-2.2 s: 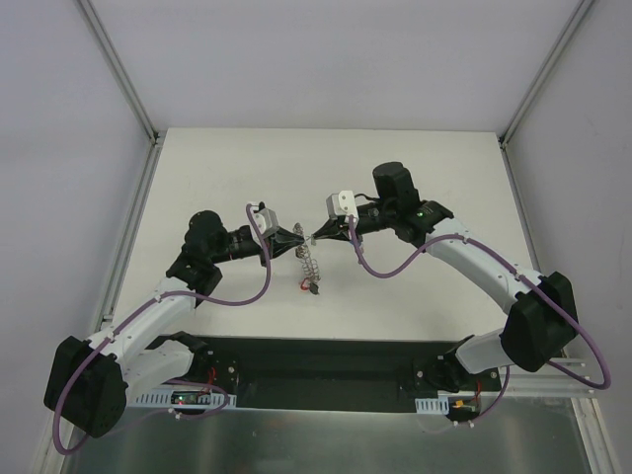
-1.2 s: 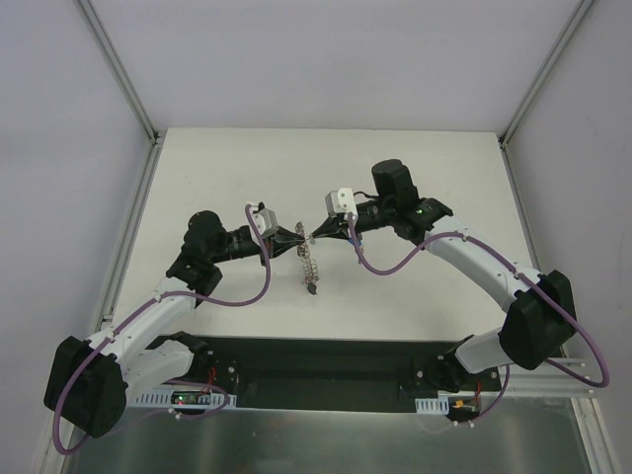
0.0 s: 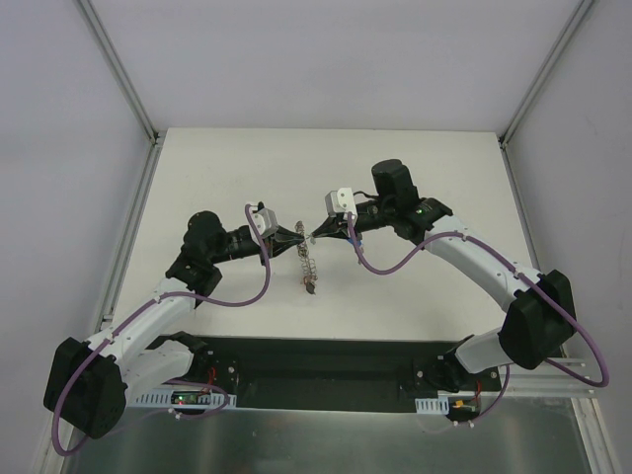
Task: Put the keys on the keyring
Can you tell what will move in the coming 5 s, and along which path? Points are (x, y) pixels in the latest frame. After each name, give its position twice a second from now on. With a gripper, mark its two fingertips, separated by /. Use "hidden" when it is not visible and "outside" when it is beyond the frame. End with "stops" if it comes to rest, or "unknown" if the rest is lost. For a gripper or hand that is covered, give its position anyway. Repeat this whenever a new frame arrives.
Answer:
large metal keyring disc: (306, 255) (306, 254) (305, 254) (305, 254) (307, 258) (308, 259) (307, 257) (304, 251) (298, 240) (289, 233) (289, 245)
robot's left gripper: (304, 236)/(304, 237) (304, 236)/(304, 237) (304, 236)/(304, 237) (304, 236)/(304, 237) (306, 240)/(306, 241) (306, 242)/(307, 243) (305, 235)/(305, 236) (302, 231)/(303, 232) (294, 218)/(295, 219) (284, 205)/(285, 206) (272, 218)/(276, 223)
robot's right gripper: (313, 235)/(313, 235) (313, 235)/(313, 235) (313, 235)/(313, 235) (313, 235)/(313, 235) (314, 239)/(314, 239) (313, 242)/(313, 242) (313, 237)/(313, 237) (309, 233)/(309, 233) (300, 221)/(300, 221) (288, 209)/(288, 209) (288, 230)/(288, 230)

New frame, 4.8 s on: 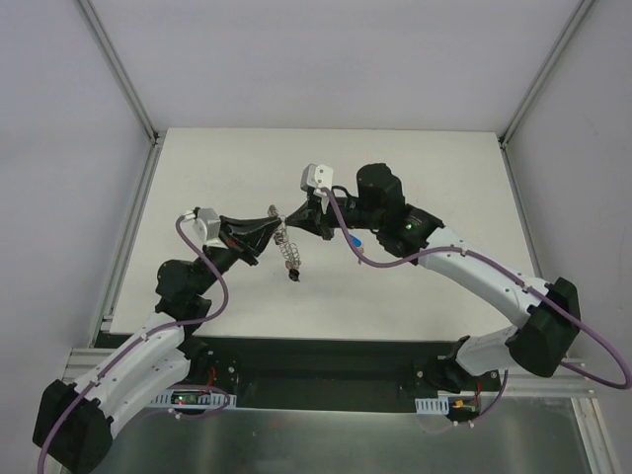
large metal keyring disc: (284, 239) (297, 258) (309, 273) (313, 279) (313, 275) (312, 274) (311, 266) (322, 232) (325, 223) (329, 232) (325, 260)
key with green tag: hidden (316, 256) (320, 259) (321, 258) (319, 257) (320, 256) (323, 247) (328, 214) hidden hidden (290, 247)
robot's left gripper: (277, 216)/(278, 217) (268, 218)/(278, 230) (292, 230)/(298, 255) (305, 239)/(304, 257) (305, 238)/(304, 252) (310, 243)/(309, 252) (314, 242)/(314, 243) (325, 202)/(325, 203) (327, 188)/(327, 189) (326, 192)/(326, 194) (320, 192)/(323, 202)
robot's right gripper: (286, 221)/(286, 221) (299, 242)/(299, 242) (315, 252)/(315, 252) (315, 252)/(315, 252) (312, 250)/(312, 250) (311, 248)/(311, 248) (315, 241)/(315, 241) (330, 207)/(330, 207) (328, 203)/(328, 203) (331, 206)/(331, 206) (332, 211)/(332, 211)

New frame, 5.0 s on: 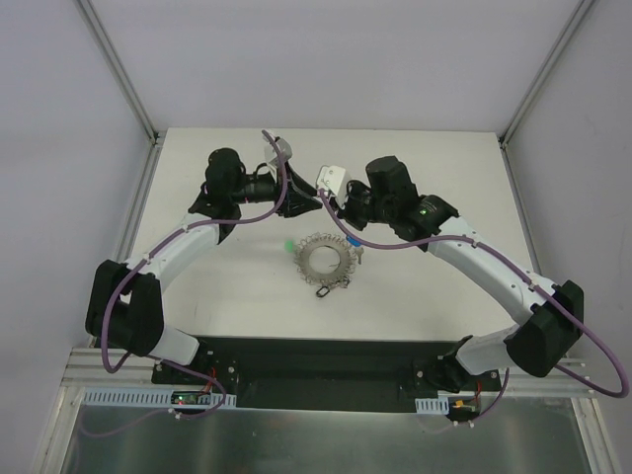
key with green tag: (290, 247) (284, 268) (285, 269) (285, 270) (288, 269) (293, 268) (294, 270) (300, 277) (303, 279) stops
robot's left gripper: (320, 192)/(323, 202) (294, 208)/(305, 220) (264, 239)/(284, 244) (269, 256)/(283, 257) (249, 239)/(269, 243) (193, 227)/(226, 230) stops
robot's right gripper: (333, 211)/(333, 211) (328, 231)/(333, 222) (305, 262)/(317, 250) (317, 262)/(331, 254) (332, 265)/(344, 258) (306, 254)/(320, 245) (283, 267)/(292, 258) (288, 278)/(294, 270) (290, 279)/(302, 271) (295, 278)/(306, 273) (298, 275)/(309, 270)

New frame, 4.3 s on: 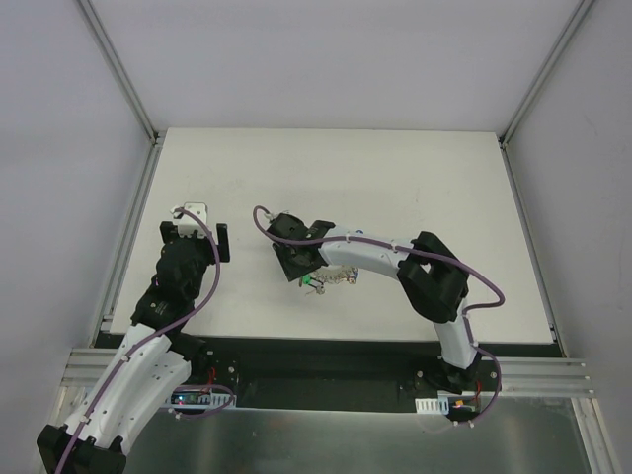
robot's right gripper: (292, 276)/(304, 270) (297, 276)/(308, 271) (302, 274)/(306, 272) (308, 277)/(308, 277) (301, 267)/(305, 266) (302, 267)/(304, 266) (303, 269)/(305, 268) (306, 266)/(312, 265) (303, 263)/(307, 261) stops

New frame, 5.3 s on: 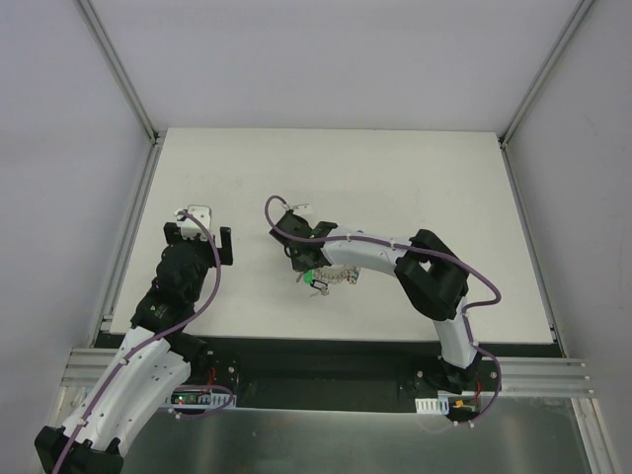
large metal keyring disc: (332, 257) (338, 254) (342, 251) stops
key with green tag: (305, 276) (309, 276) (314, 274) (316, 273) (316, 273) (317, 272) (317, 271) stops
robot's left gripper: (193, 229)/(227, 233) (193, 229)/(227, 233) (194, 229)/(228, 233) (194, 229)/(228, 233) (194, 229)/(228, 233) (195, 229)/(229, 233) (196, 229)/(230, 234) (197, 229)/(231, 234) (197, 229)/(231, 234) (198, 230)/(232, 235) (218, 228)/(249, 239)
robot's right gripper: (303, 264)/(306, 264) (308, 263)/(312, 262) (316, 261)/(319, 260) (320, 258)/(322, 257) (319, 259)/(321, 258) (320, 260)/(321, 260) (320, 259)/(322, 259) (318, 256)/(322, 255) (319, 254)/(323, 253) (320, 252)/(320, 252) (317, 247)/(317, 247)

